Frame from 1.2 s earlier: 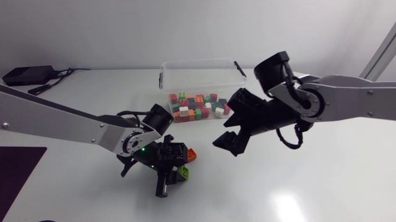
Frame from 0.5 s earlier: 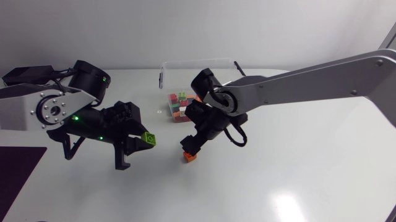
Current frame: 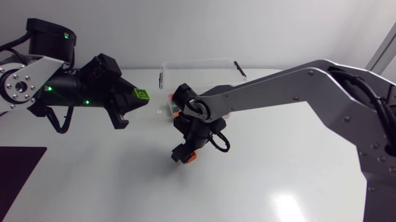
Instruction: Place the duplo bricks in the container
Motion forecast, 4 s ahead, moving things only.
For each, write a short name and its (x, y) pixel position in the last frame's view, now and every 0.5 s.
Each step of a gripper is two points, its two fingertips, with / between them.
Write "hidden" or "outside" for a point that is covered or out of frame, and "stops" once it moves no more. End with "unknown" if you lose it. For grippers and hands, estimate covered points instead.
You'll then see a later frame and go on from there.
lime green duplo brick: (141, 95) (161, 74) (180, 63) (189, 87) (191, 96) stops
orange duplo brick: (190, 155) (205, 139) (219, 119) (225, 81) (219, 61) (213, 80) (217, 102) stops
robot's left gripper: (143, 97)/(148, 105) (157, 71)/(163, 78) (182, 59)/(188, 64) (180, 65)/(194, 78) (162, 45)/(181, 61) (133, 43)/(156, 62) (80, 53)/(111, 69) (53, 72)/(90, 89) (37, 96)/(77, 110)
robot's right gripper: (182, 163)/(196, 151) (191, 159)/(197, 155) (215, 127)/(221, 123) (222, 76)/(230, 73) (212, 57)/(219, 54) (200, 76)/(212, 71) (228, 67)/(250, 58) (280, 79)/(311, 68) (318, 98)/(360, 89)

